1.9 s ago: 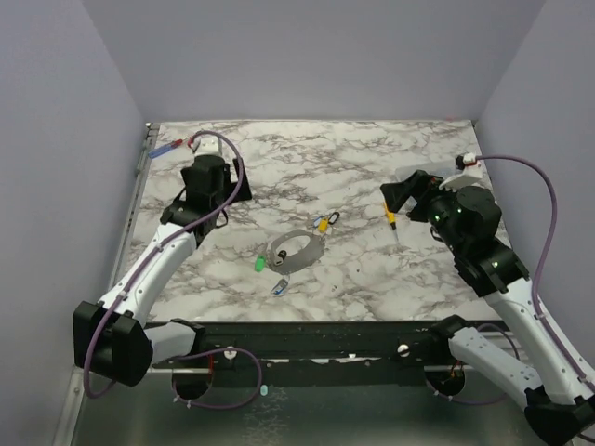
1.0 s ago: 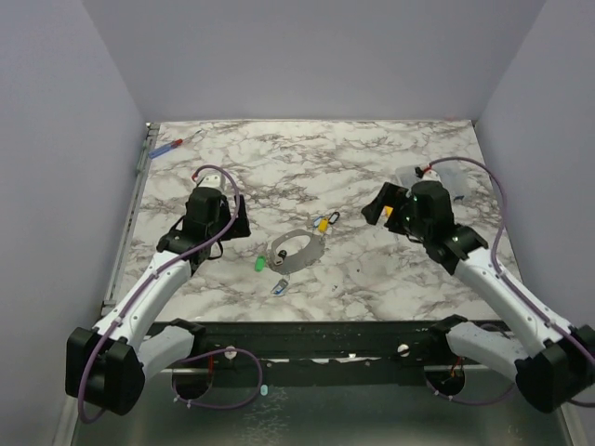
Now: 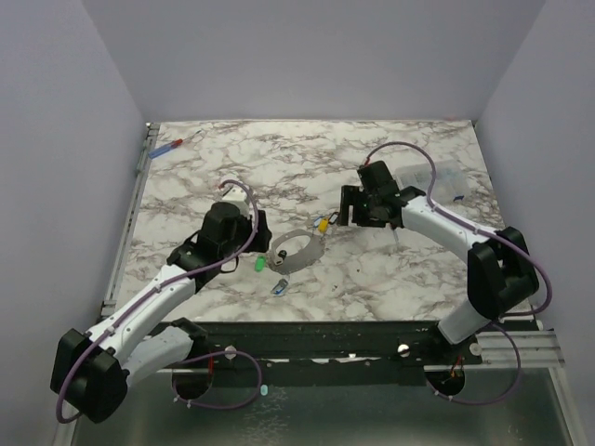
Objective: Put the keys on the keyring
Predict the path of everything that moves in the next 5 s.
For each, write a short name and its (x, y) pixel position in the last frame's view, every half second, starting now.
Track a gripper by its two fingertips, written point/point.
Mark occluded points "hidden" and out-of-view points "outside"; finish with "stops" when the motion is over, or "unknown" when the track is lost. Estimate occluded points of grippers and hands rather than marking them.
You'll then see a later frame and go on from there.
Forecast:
large metal keyring plate with tagged keys: (296, 252) (296, 252) (296, 252) (296, 252) (296, 252) (296, 252) (296, 252) (299, 251) (306, 254) (318, 266) (325, 273)
robot's left gripper: (246, 229)/(269, 232) (269, 236)/(288, 248) (263, 233)/(278, 248) (265, 234)/(276, 246) (267, 235)/(275, 244) (269, 237)/(276, 244) (273, 240)/(277, 245) (282, 248)/(283, 250) (298, 255)/(300, 262) (318, 254)/(318, 264) (334, 261)/(333, 268)
robot's right gripper: (340, 222)/(363, 224) (338, 250)/(358, 245) (318, 271)/(328, 253) (318, 271)/(325, 256) (318, 268)/(323, 257) (315, 263)/(318, 254) (317, 259)/(317, 259) (319, 255)/(319, 255) (322, 252)/(322, 252) (334, 261)/(334, 261) (339, 264)/(339, 264)

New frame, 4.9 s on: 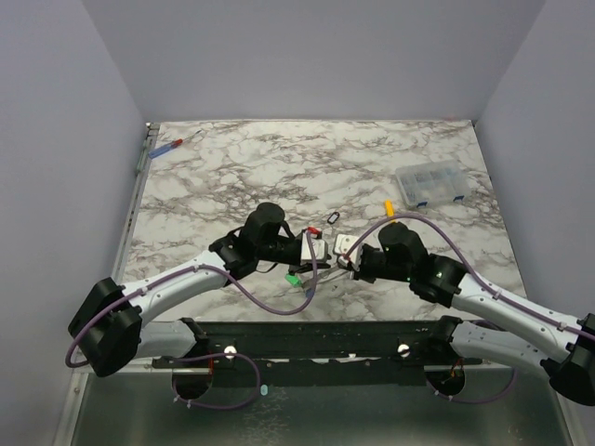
robot's left gripper: (332, 259)/(331, 266) (338, 265)/(338, 270) (341, 259)/(340, 266) (345, 259)/(344, 264) (344, 264)/(344, 264) (338, 261)/(338, 261) (332, 257)/(332, 257) (324, 254)/(324, 254) stops
robot's right gripper: (339, 264)/(339, 264) (342, 265)/(342, 265) (343, 265)/(343, 265) (344, 264)/(344, 264) (343, 266)/(350, 246) (348, 258)/(361, 233) (344, 275)/(349, 254) (335, 266)/(337, 253) (328, 263)/(330, 252) (326, 261)/(327, 251) (324, 260)/(326, 249)

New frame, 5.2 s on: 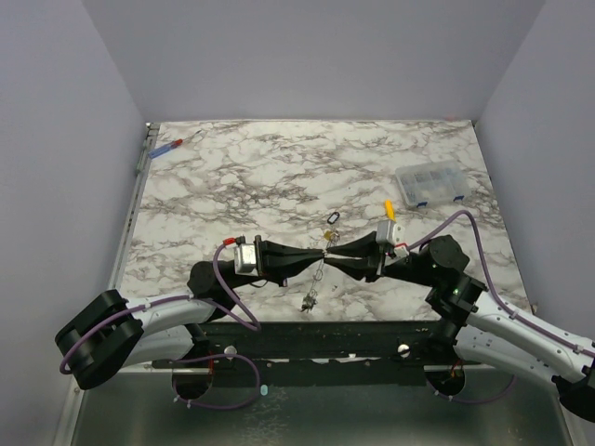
large metal keyring plate with tagged keys: (321, 267) (321, 267) (324, 269) (334, 261) (338, 260) (338, 256) (340, 253) (337, 253) (336, 254) (335, 258) (331, 258)
robot's left gripper: (323, 252)/(323, 252) (323, 252)/(323, 252) (319, 248)/(320, 255) (314, 239)/(317, 250) (322, 241)/(324, 251) (322, 242)/(325, 251) (326, 241)/(329, 251) (335, 245)/(337, 253) (333, 241)/(335, 250) (333, 239)/(335, 247) (336, 239)/(338, 245)
robot's right gripper: (325, 258)/(326, 250) (324, 254)/(324, 253) (327, 253)/(327, 253) (337, 246)/(337, 246) (343, 245)/(343, 245) (349, 241)/(349, 241) (341, 239)/(341, 239) stops

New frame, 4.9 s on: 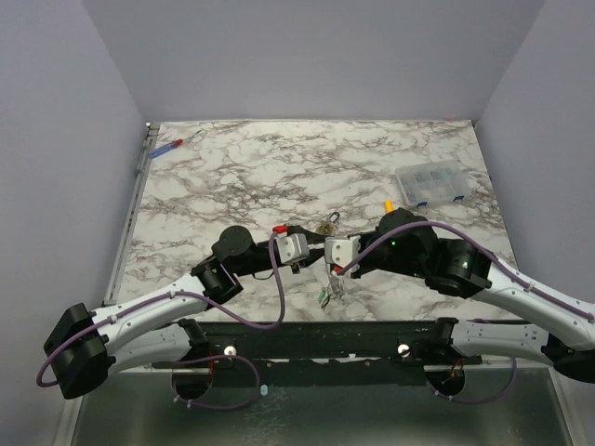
large metal keyring plate with tagged keys: (330, 258) (333, 255) (327, 254) (321, 258) (318, 262) (313, 263) (312, 264) (312, 266) (313, 265) (323, 263) (330, 263)
robot's left gripper: (336, 238)/(338, 246) (338, 244)/(338, 244) (331, 242)/(331, 242) (321, 242)/(321, 242) (313, 247)/(313, 247) (313, 251)/(313, 251) (312, 251)/(312, 251) (311, 252)/(311, 252) (307, 248)/(310, 263) (309, 241)/(313, 256) (312, 245)/(315, 258)
robot's right gripper: (340, 241)/(340, 241) (338, 245)/(339, 238) (348, 242)/(356, 219) (344, 252)/(349, 232) (328, 255)/(331, 239) (314, 259)/(316, 243) (314, 258)/(315, 247) (313, 252)/(313, 252) (314, 250)/(314, 250) (321, 243)/(321, 243) (341, 250)/(341, 250)

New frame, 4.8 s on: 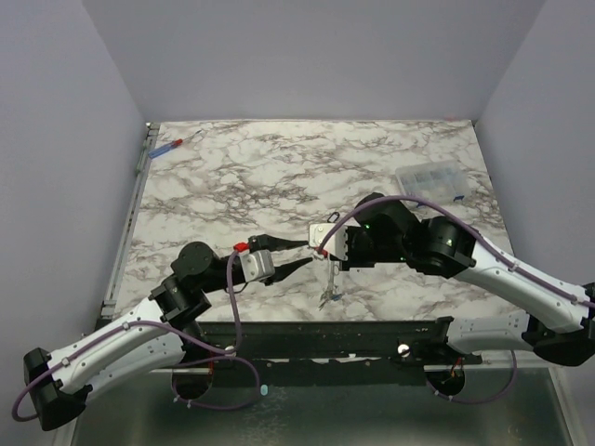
robot's left gripper: (309, 243)/(313, 257) (318, 246)/(321, 258) (332, 247)/(334, 258) (338, 254)/(338, 256) (340, 253)/(340, 253) (336, 250)/(336, 250) (336, 248)/(336, 248) (335, 248)/(335, 248) (323, 241)/(328, 262) (302, 239)/(310, 263) (294, 235)/(304, 256)
robot's right gripper: (337, 251)/(337, 251) (344, 252)/(344, 252) (341, 252)/(341, 252) (340, 253)/(340, 253) (338, 259)/(339, 240) (340, 250)/(342, 240) (336, 249)/(337, 243) (335, 248)/(335, 248) (336, 255)/(336, 255) (335, 251)/(335, 251) (330, 252)/(330, 252)

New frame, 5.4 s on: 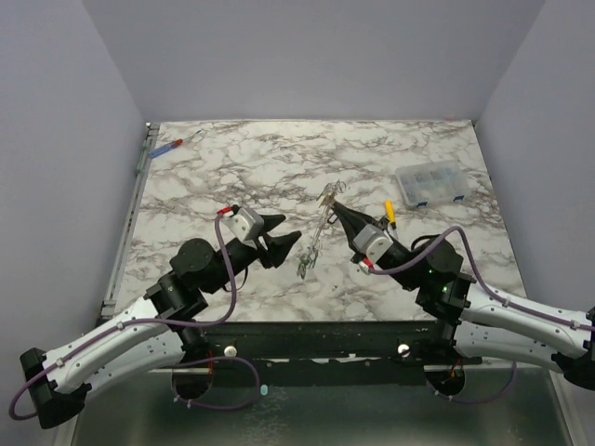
large metal keyring plate with tagged keys: (319, 229) (390, 177) (418, 189) (423, 200) (428, 210) (430, 216) (433, 217) (433, 217) (430, 217) (418, 216) (406, 216)
key with black tag: (333, 218) (333, 218) hidden hidden (333, 225) (333, 225) (332, 225) (330, 227) (324, 233) hidden (280, 251)
robot's left gripper: (286, 217)/(301, 231) (302, 207)/(320, 215) (318, 206)/(338, 208) (324, 206)/(339, 201) (322, 217)/(334, 209) (324, 221)/(334, 214) (327, 222)/(330, 220) (331, 221)/(331, 221) (316, 219)/(316, 219) (277, 227)/(277, 227) (260, 246)/(279, 235)
robot's right gripper: (334, 202)/(334, 202) (393, 166)/(393, 166) (446, 175)/(446, 175) (445, 191)/(445, 191) (444, 199)/(444, 199) (446, 201)/(446, 201) (449, 202)/(449, 202) (449, 203)/(449, 203) (444, 203)/(444, 203) (426, 202)/(426, 202) (414, 203)/(414, 203)

